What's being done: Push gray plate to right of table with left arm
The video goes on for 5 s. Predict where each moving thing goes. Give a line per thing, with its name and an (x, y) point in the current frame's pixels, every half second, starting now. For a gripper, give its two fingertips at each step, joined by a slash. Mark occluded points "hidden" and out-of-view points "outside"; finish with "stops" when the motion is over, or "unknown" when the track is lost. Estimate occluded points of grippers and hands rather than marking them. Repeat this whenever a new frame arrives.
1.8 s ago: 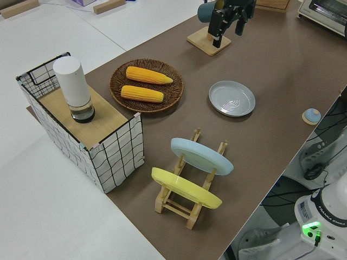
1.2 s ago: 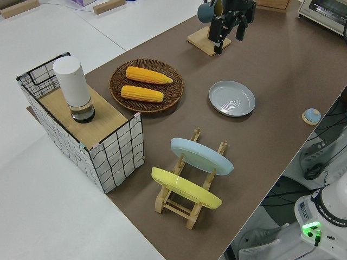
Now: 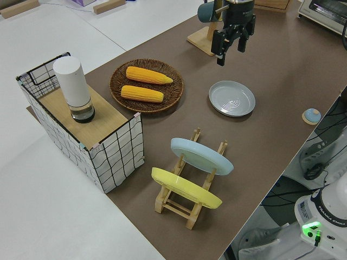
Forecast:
gray plate: (232, 99) (232, 99) (232, 99) (232, 99) (232, 99) (232, 99) (232, 99) (232, 99) (233, 98) (237, 97) (241, 96)
robot's left gripper: (240, 51)/(221, 63) (238, 62)/(222, 75) (235, 74)/(222, 88) (236, 82)/(225, 97) (235, 92)/(225, 107) (237, 99)/(229, 114) (238, 104)/(230, 119) (238, 109)/(230, 123) (235, 115)/(232, 120) (233, 115)/(233, 116) (234, 113)/(234, 114)

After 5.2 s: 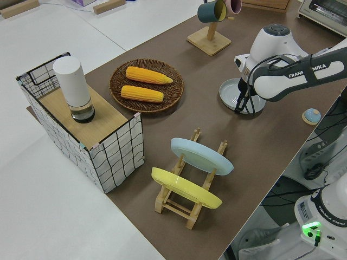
gray plate: (242, 96) (252, 86) (262, 77) (267, 70) (271, 64) (280, 56) (289, 49) stops
robot's left gripper: (237, 112)/(236, 112) (249, 102)/(249, 102) (259, 91)/(259, 92) (268, 81)/(268, 81) (276, 71)/(276, 72) (282, 65)/(282, 66) (286, 62)/(286, 62) (287, 59)/(287, 64) (286, 51)/(286, 63) (281, 39)/(282, 51) (265, 27)/(262, 37)

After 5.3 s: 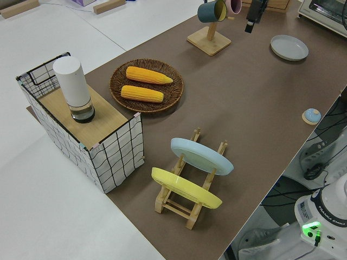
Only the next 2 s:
robot's left gripper: (255, 23)/(248, 32) (233, 31)/(218, 41) (229, 34)/(211, 45) (229, 34)/(211, 46) (232, 37)/(216, 51)

